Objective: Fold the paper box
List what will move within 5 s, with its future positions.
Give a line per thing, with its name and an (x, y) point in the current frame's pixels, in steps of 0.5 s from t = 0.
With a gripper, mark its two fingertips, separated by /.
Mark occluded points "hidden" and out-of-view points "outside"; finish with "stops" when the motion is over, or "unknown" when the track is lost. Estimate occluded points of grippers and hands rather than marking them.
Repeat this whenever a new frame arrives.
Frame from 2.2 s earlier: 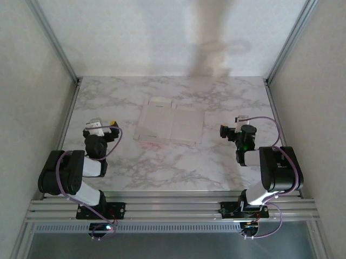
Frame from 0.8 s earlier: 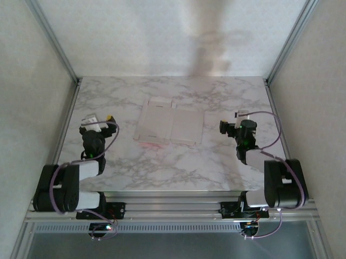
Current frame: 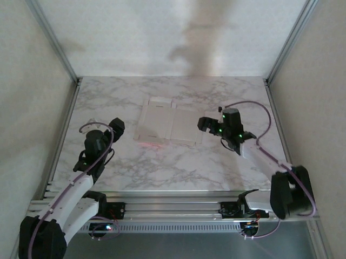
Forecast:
flat white paper box blank: (169, 122) (169, 122) (169, 123) (170, 124) (171, 125) (174, 133) (178, 139) stops
robot's left gripper: (107, 131)/(118, 120) (128, 133)/(138, 121) (147, 120)/(157, 108) (153, 125)/(163, 113) (154, 128)/(165, 116) (156, 126)/(168, 114) (161, 124)/(174, 114) (150, 116)/(163, 107) (141, 135)/(152, 128) (141, 139)/(150, 133) (150, 130)/(158, 125)
robot's right gripper: (201, 122)/(217, 126) (181, 115)/(196, 119) (178, 110)/(192, 114) (180, 114)/(194, 119) (183, 119)/(197, 124) (188, 135)/(202, 144) (170, 154)/(185, 162) (181, 138)/(198, 142) (186, 151)/(203, 154) (186, 154)/(202, 158) (172, 164)/(188, 168)

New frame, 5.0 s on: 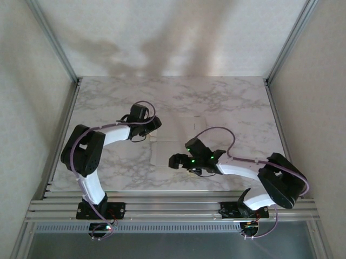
flat white paper box blank: (178, 141) (176, 142) (176, 142) (176, 142) (176, 142) (175, 144) (174, 148) (173, 151) stops
robot's left gripper: (150, 129)/(159, 124) (143, 118)/(154, 113) (148, 115)/(157, 113) (155, 114)/(158, 114) (158, 118)/(158, 118) (164, 110)/(166, 110) (165, 114)/(165, 114) (166, 118)/(166, 118) stops
robot's right gripper: (171, 165)/(186, 169) (160, 159)/(176, 160) (172, 152)/(188, 152) (181, 149)/(196, 149) (187, 149)/(202, 149) (192, 129)/(204, 127) (194, 118)/(203, 116) (195, 119)/(201, 118) (190, 121)/(196, 120) (189, 127)/(194, 126) (190, 127)/(192, 126)

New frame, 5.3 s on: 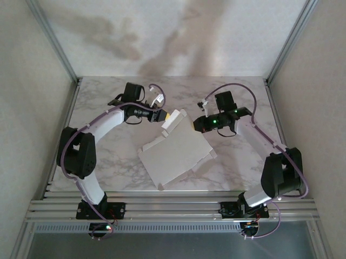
flat white paper box blank: (176, 151) (179, 152) (181, 153) (182, 153) stops
robot's left gripper: (166, 113)/(169, 116) (163, 113)/(168, 115) (169, 129)/(177, 132) (172, 132)/(181, 135) (172, 132)/(181, 136) (174, 135)/(180, 138) (175, 140)/(180, 143) (179, 144)/(184, 145) (184, 146)/(190, 147) (186, 145)/(192, 146) (181, 141)/(187, 142)
robot's right gripper: (193, 127)/(193, 127) (199, 128)/(199, 128) (200, 133)/(200, 133) (200, 133)/(200, 133) (200, 134)/(200, 134) (202, 134)/(202, 134) stops

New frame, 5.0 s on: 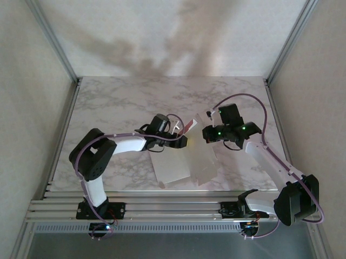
flat white paper box blank: (185, 153) (181, 155) (185, 158) (184, 158) (183, 159) (183, 153) (183, 144) (183, 143) (182, 143) (181, 145) (180, 146)
robot's left gripper: (182, 141)/(188, 142) (172, 134)/(180, 136) (162, 127)/(174, 132) (171, 122)/(179, 129) (175, 126)/(176, 127) (173, 127)/(174, 127) (164, 119)/(164, 119) (159, 118)/(159, 118) (157, 120)/(157, 120) (156, 126)/(156, 126) (158, 130)/(158, 130)
robot's right gripper: (204, 134)/(204, 134) (203, 136)/(203, 136) (200, 136)/(200, 136) (195, 134)/(195, 134) (195, 134)/(195, 134) (192, 131)/(196, 129) (190, 132)/(195, 131) (178, 160)/(178, 160) (176, 165)/(176, 165) (174, 163)/(174, 163) (172, 162)/(172, 162)

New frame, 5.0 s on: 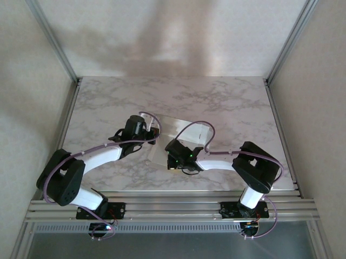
flat white paper box blank: (180, 146) (177, 147) (175, 148) (179, 150) (183, 150) stops
robot's left gripper: (158, 130)/(158, 130) (157, 130)/(157, 130) (157, 132)/(158, 132) (162, 139)/(163, 139) (169, 131)/(171, 132) (180, 117)/(184, 118) (186, 114)/(193, 114) (184, 112)/(193, 112) (185, 114)/(192, 114) stops
robot's right gripper: (172, 162)/(172, 162) (167, 163)/(167, 163) (166, 160)/(166, 160) (182, 130)/(184, 130) (189, 120)/(195, 120) (195, 142)/(198, 143) (199, 142)/(199, 142) (203, 139)/(203, 139) stops

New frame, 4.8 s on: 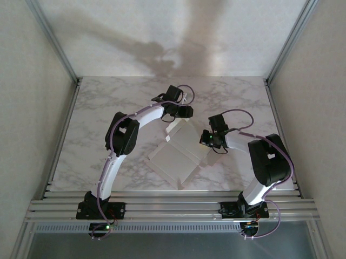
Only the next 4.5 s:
robot's left gripper: (187, 115)/(193, 115) (193, 122)/(198, 122) (193, 122)/(198, 123) (193, 123)/(198, 123) (193, 121)/(198, 120) (192, 119)/(197, 117) (182, 106)/(189, 105) (169, 115)/(176, 116) (169, 119)/(174, 120) (170, 121)/(173, 123)

